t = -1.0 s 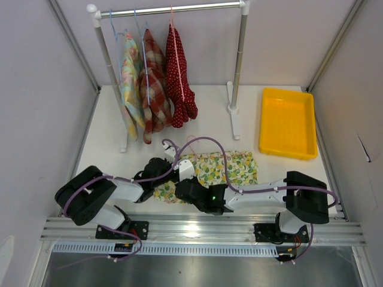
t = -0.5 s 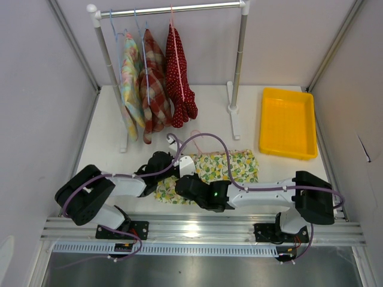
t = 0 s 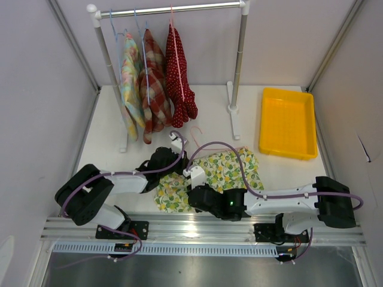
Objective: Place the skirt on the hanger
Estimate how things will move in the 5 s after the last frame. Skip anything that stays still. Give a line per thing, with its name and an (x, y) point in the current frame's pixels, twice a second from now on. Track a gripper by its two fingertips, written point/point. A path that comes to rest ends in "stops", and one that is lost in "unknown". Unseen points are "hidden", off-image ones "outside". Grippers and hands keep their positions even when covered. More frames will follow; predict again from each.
lemon-print skirt: (208, 179) (207, 186) (207, 187) (207, 187) (207, 187) (207, 187) (208, 187) (207, 184) (212, 165) (208, 160) (206, 148)
pink wire hanger: (202, 154) (199, 154) (198, 154) (198, 155) (198, 155) (198, 155) (199, 154) (198, 149) (196, 138) (203, 131) (209, 117)
robot's left gripper: (192, 162)/(192, 162) (188, 159)/(188, 159) (187, 158)/(187, 158) (187, 160)/(187, 160) (188, 161)/(188, 161) (188, 161)/(188, 161) (187, 159)/(187, 159) (184, 154)/(184, 154) (182, 143)/(182, 143) (198, 141)/(198, 141) (205, 120)/(205, 120)
robot's right gripper: (191, 198)/(193, 197) (189, 212)/(190, 210) (186, 208)/(199, 199) (239, 157)/(251, 161) (241, 163)/(252, 168) (246, 167)/(249, 168) (256, 169)/(256, 169) (256, 176)/(256, 176) (262, 168)/(262, 168) (259, 155)/(269, 162) (262, 126)/(276, 136)

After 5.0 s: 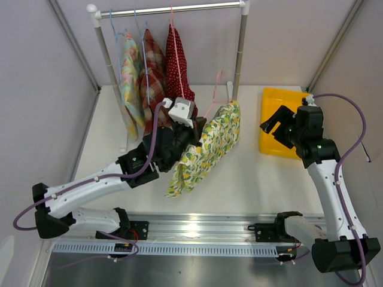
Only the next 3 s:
lemon-print skirt: (206, 147) (209, 120) (212, 90) (207, 74) (203, 79) stops
pink wire hanger: (209, 117) (212, 84) (211, 53) (205, 40) (204, 45) stops
robot's left gripper: (205, 118)/(205, 118) (213, 85)/(213, 85) (211, 53)/(211, 53) (203, 39)/(203, 39) (204, 47)/(204, 47) (199, 63)/(212, 63) (178, 93)/(197, 98)
robot's right gripper: (262, 125)/(276, 135) (261, 122)/(275, 131) (260, 116)/(274, 125) (259, 116)/(273, 124) (257, 119)/(271, 127) (256, 121)/(270, 129) (255, 129)/(272, 137)

